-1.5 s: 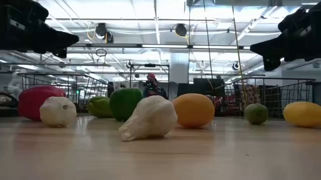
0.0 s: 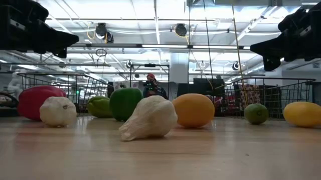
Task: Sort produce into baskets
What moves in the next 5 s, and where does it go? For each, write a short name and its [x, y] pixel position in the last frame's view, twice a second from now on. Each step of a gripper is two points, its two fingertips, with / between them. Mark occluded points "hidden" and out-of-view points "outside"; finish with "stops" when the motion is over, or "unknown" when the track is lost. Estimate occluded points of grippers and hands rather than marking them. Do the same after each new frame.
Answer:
robot's left gripper: [76, 41]/[76, 40] [76, 41]/[76, 40] [76, 41]/[76, 40] [76, 41]/[76, 40] [76, 41]/[76, 40] [76, 41]/[76, 40] [76, 41]/[76, 40] [76, 41]/[76, 40] [81, 8]/[80, 7] outside outside
robot's right gripper: [250, 48]/[250, 48] [250, 48]/[250, 48] [250, 48]/[250, 48] [250, 48]/[250, 48] [250, 48]/[250, 48] [250, 48]/[250, 48] [250, 48]/[250, 48] [250, 48]/[250, 48] [250, 48]/[250, 48] [248, 51]/[248, 51] [244, 63]/[244, 63]

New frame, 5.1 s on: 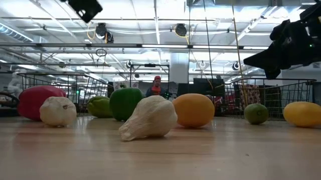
small white garlic bulb: [58, 111] [58, 111] [58, 111] [58, 111] [58, 111] [58, 111] [58, 111] [58, 111] [58, 111] [58, 111] [69, 111]
black wire basket: [264, 99] [261, 98] [259, 97] [259, 97] [259, 97] [258, 97] [257, 98] stops
robot's left gripper: [99, 9]/[99, 8] [101, 11]/[101, 10] [81, 22]/[77, 17] [77, 19]/[72, 13] [88, 21]/[85, 17] [87, 21]/[84, 17] [87, 21]/[84, 17] [88, 21]/[85, 17] [78, 18]/[74, 12] [52, 84]/[33, 82] [59, 100]/[30, 105]
robot's right gripper: [243, 64]/[243, 64] [248, 49]/[248, 49] [244, 40]/[244, 40] [241, 57]/[241, 57] [247, 67]/[245, 67] [251, 74]/[249, 73] [253, 80]/[253, 79] [258, 76]/[258, 73] [221, 6]/[223, 18] outside outside

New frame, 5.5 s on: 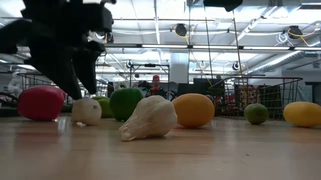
small white garlic bulb: [86, 111] [97, 111] [107, 111] [109, 112] [109, 112] [110, 112] [114, 110] [130, 89] [162, 42] [171, 30] [174, 29]
robot's left gripper: [93, 93]/[77, 98] [78, 98]/[56, 105] [100, 104]/[88, 112] [103, 102]/[95, 110] [97, 112]/[92, 119] [101, 116]/[96, 124] [103, 116]/[100, 120] [119, 101]/[117, 103] [154, 52]/[152, 51] [161, 41]/[160, 40] [165, 40]/[164, 39]
robot's right gripper: outside/[204, 4] outside/[205, 9] outside/[205, 9] outside/[207, 14] outside/[207, 15] outside/[207, 14] outside/[208, 15] [210, 12]/[200, 25] [183, 23]/[179, 32] [183, 17]/[178, 33] [173, 23]/[172, 36]

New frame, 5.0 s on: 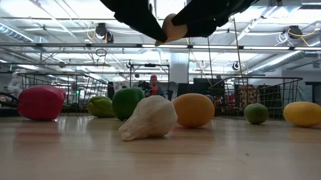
small white garlic bulb: [174, 29] [175, 28] [175, 28] [175, 28] [178, 35] [199, 44] [225, 53] [238, 68] [242, 86] [246, 105] [248, 112]
robot's left gripper: [165, 40]/[164, 39] [166, 39]/[166, 38] [166, 39]/[166, 37] [166, 39]/[166, 37] [163, 39]/[164, 36] [144, 29]/[145, 29] [136, 41]/[139, 40] [136, 33]/[139, 26] [135, 31]/[137, 22] [133, 35]/[136, 31] [138, 29]/[142, 24]
robot's right gripper: [173, 23]/[172, 36] [173, 24]/[172, 35] [173, 25]/[172, 34] [173, 27]/[172, 34] [177, 34]/[175, 39] [198, 38]/[197, 39] [225, 48]/[232, 44] [242, 75]/[251, 70] [240, 88]/[250, 83] [226, 59]/[235, 59] [225, 4]/[224, 19]

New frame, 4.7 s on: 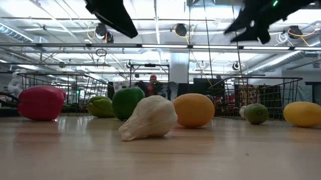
yellow lemon: hidden hidden hidden hidden hidden [3, 109] [19, 100] [67, 44] [105, 0] hidden hidden
robot's left gripper: [133, 36]/[135, 34] [127, 17]/outside [40, 30]/outside outside outside outside [11, 109]/outside [52, 64]/[20, 69] outside outside outside
robot's right gripper: [223, 32]/[228, 40] [226, 6]/[223, 21] [223, 13]/[221, 27] [224, 14]/[220, 26] [224, 15]/[221, 27] [224, 15]/[221, 27] [225, 16]/[221, 29] [225, 16]/[221, 28] [225, 18]/[222, 30] [227, 22]/[224, 33] [227, 23]/[224, 35]

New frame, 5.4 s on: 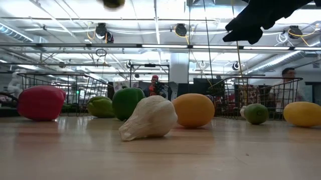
yellow lemon: [113, 2] [99, 53] [103, 70] [102, 79] [85, 94] [67, 107] stops
robot's left gripper: outside/[118, 5] [93, 55]/[99, 61] [97, 68]/[103, 70] [98, 79]/[104, 82] [98, 79]/[107, 82] [108, 37]/[116, 31] [113, 22]/outside [103, 35]/[94, 17] [93, 54]/[85, 39] [79, 50]/[66, 31] [76, 47]/[63, 27]
robot's right gripper: [226, 30]/[223, 40] [226, 34]/[223, 43] [226, 34]/[223, 43] [226, 34]/[223, 43] [229, 39]/[226, 48] [229, 39]/[226, 48] [219, 43]/[218, 50] [203, 35]/[200, 42] [176, 46]/[172, 52] [181, 87]/[178, 79] [194, 105]/[190, 98]

